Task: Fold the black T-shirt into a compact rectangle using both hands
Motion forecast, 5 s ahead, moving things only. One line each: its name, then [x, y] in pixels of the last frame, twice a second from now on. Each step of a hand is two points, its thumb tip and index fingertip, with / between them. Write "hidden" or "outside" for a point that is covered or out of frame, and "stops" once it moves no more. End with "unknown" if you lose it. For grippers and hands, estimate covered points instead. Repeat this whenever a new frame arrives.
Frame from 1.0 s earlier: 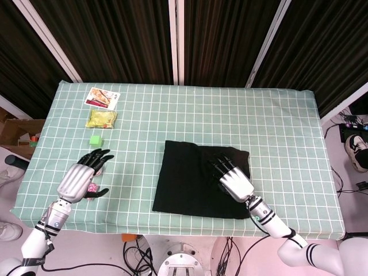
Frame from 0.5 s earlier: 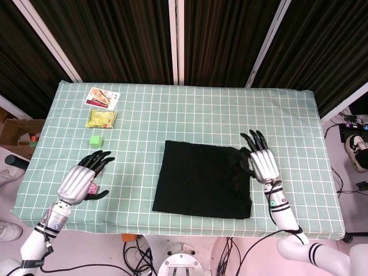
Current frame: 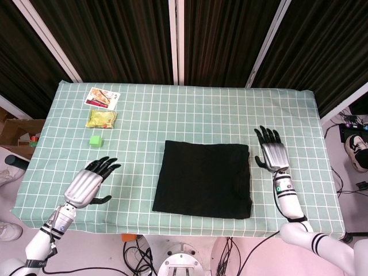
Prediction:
black T-shirt: [202, 180] [202, 180] [202, 180] [202, 180] [202, 180] [207, 180] [215, 180] [223, 178] [212, 181] [208, 180] [208, 179]
left robot hand: [112, 197]/[121, 165] [108, 196]/[115, 163] [110, 196]/[117, 163] [109, 197]/[116, 164] [110, 197]/[117, 164] [110, 197]/[117, 164] [109, 196]/[116, 163] [107, 196]/[113, 162] [103, 197]/[109, 164] stops
right robot hand: [256, 156]/[255, 129] [256, 178]/[248, 159] [244, 186]/[235, 173] [246, 187]/[238, 175] [241, 184]/[233, 173] [246, 184]/[238, 173] [248, 181]/[241, 171] [232, 176]/[226, 167] [199, 182]/[192, 173] [191, 183]/[179, 172] [218, 176]/[206, 166]

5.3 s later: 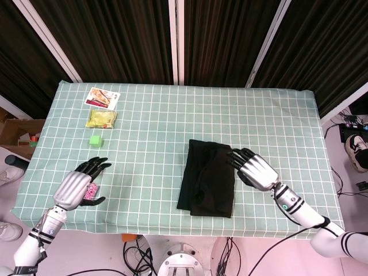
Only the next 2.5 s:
left robot hand: [105, 198]/[112, 164] [103, 198]/[109, 165] [99, 198]/[104, 165] [100, 198]/[105, 165] [80, 194]/[82, 160] [55, 189]/[51, 155]
right robot hand: [237, 172]/[228, 162] [212, 174]/[204, 162] [210, 182]/[201, 172] [210, 204]/[203, 196] [240, 200]/[233, 183] [288, 181]/[282, 150]

